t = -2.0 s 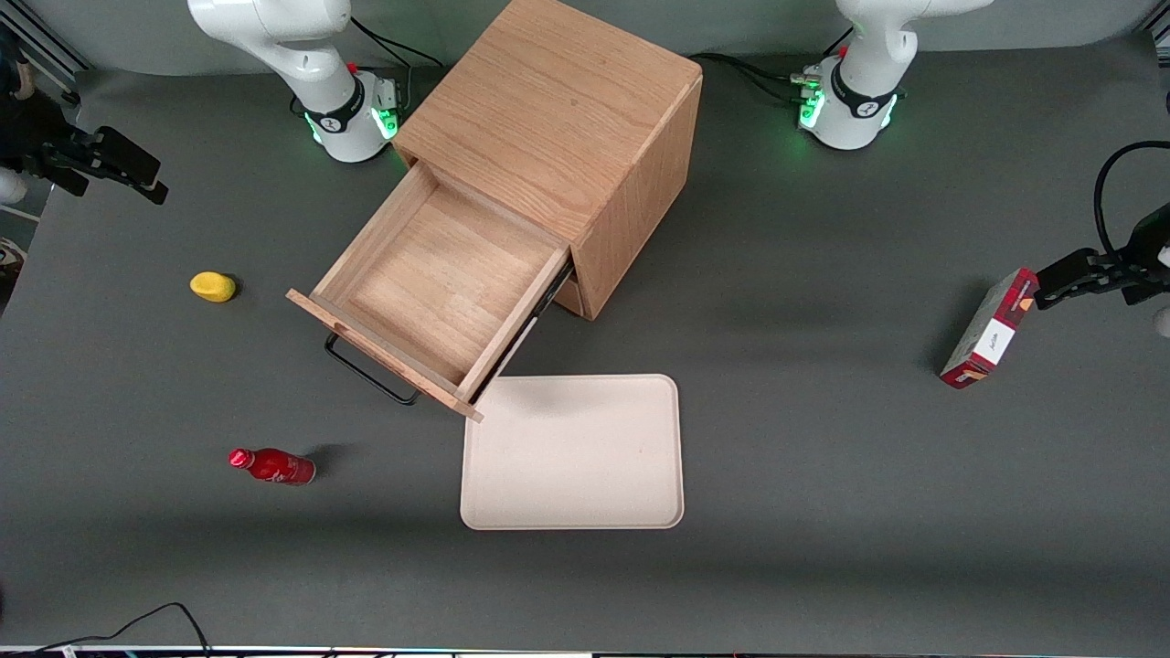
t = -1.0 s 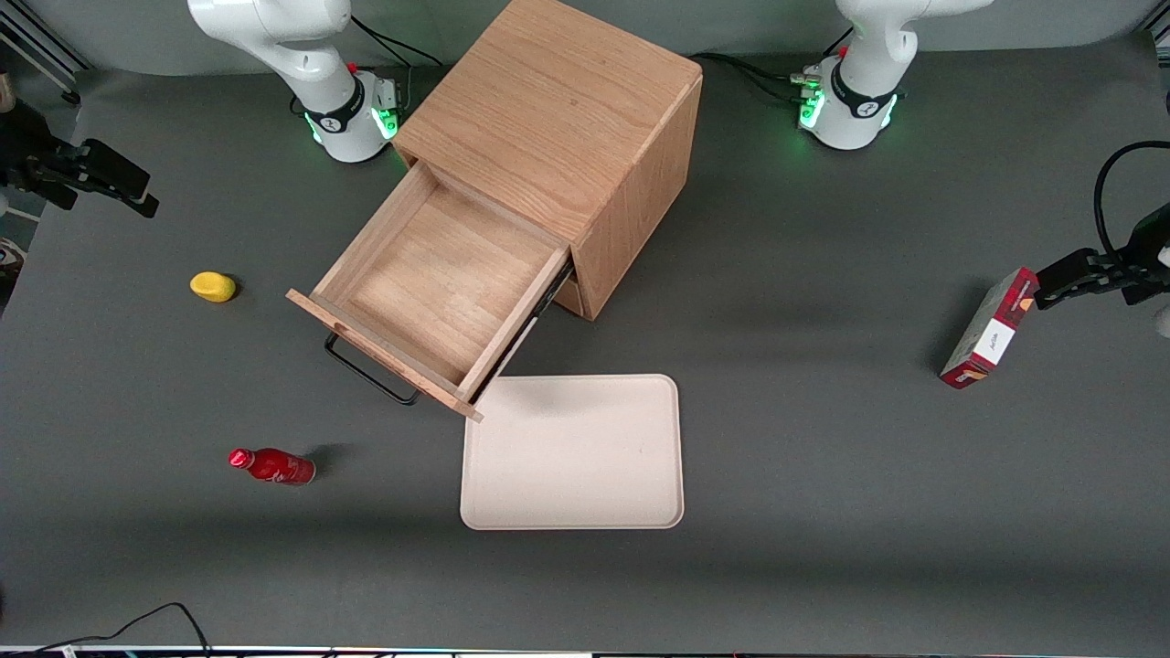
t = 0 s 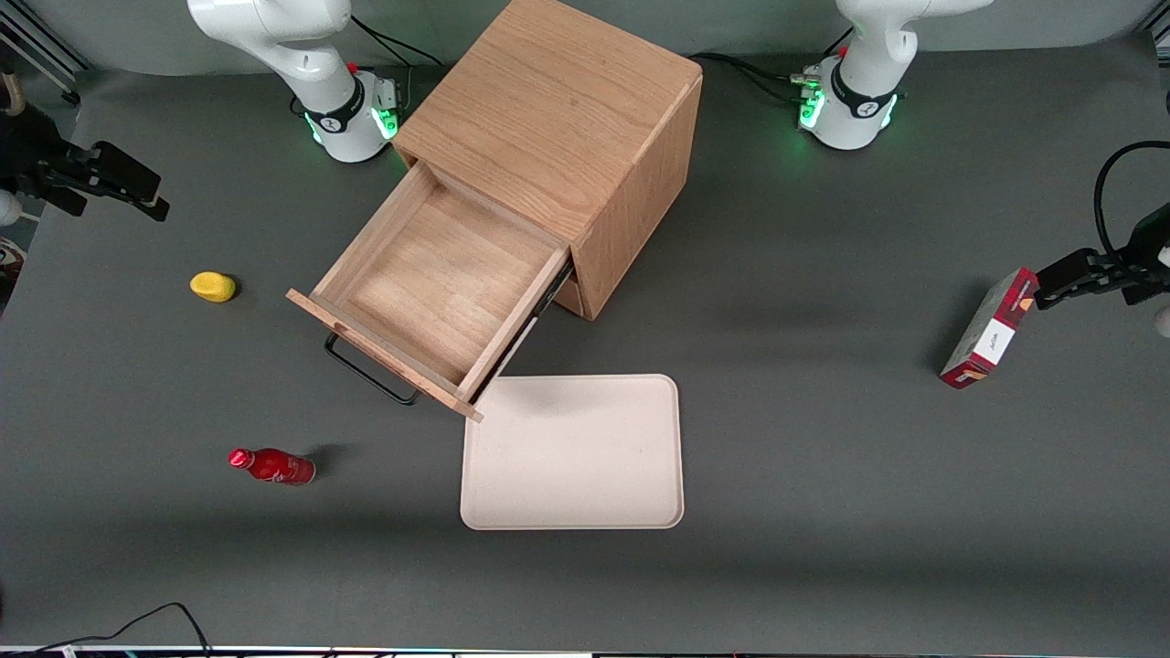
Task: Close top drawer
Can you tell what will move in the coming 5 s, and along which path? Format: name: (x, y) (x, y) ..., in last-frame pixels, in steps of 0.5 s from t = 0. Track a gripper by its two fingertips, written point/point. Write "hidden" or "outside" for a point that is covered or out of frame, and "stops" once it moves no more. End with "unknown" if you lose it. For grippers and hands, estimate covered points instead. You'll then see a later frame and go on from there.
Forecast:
gripper: (90, 212)/(165, 216) (161, 280)/(237, 272) (176, 305)/(250, 273) (198, 343)/(250, 281) (213, 343)/(259, 281) (241, 366)/(282, 307) (289, 413)/(325, 359) (309, 412)/(343, 362) (325, 417)/(356, 370) (337, 412)/(366, 367) (340, 406)/(370, 364)

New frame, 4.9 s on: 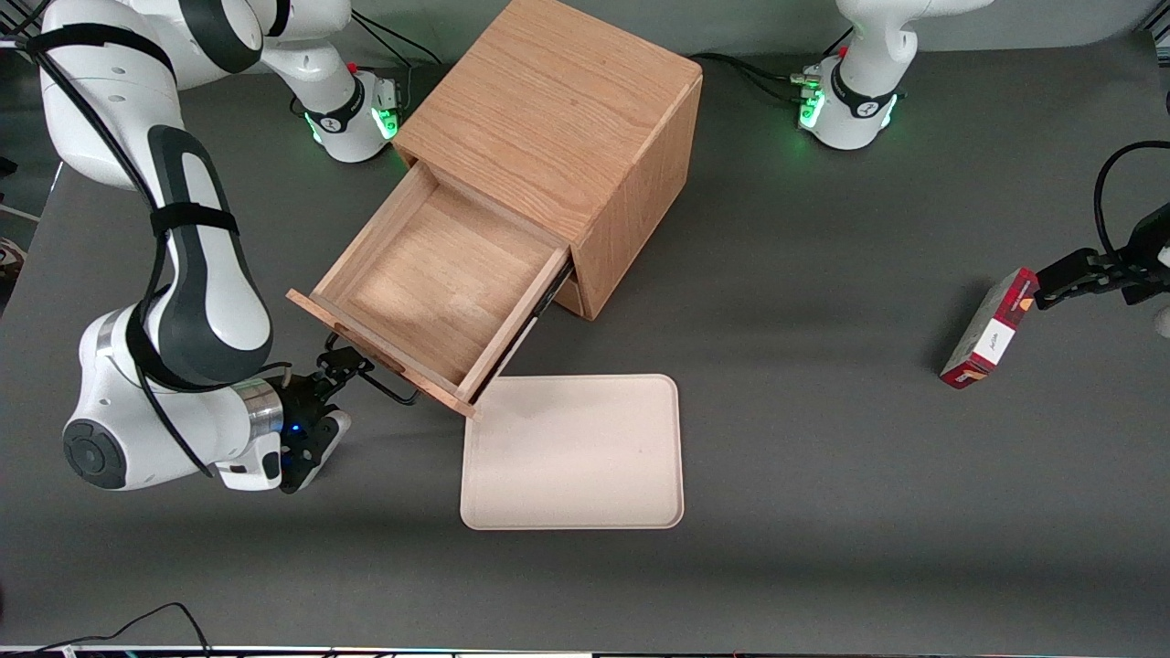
wooden top drawer: (439, 287) (443, 281) (454, 266) (464, 251) (485, 224) (503, 199) (520, 178) (530, 164) stops
gripper: (339, 408)/(369, 366) (343, 396)/(373, 355) (352, 379)/(384, 340) (363, 361)/(397, 325) (389, 334)/(424, 299) (408, 300)/(445, 267) (423, 272)/(459, 239) (443, 253)/(482, 221) (442, 252)/(481, 220) (433, 238)/(473, 201) (308, 184)/(374, 155)

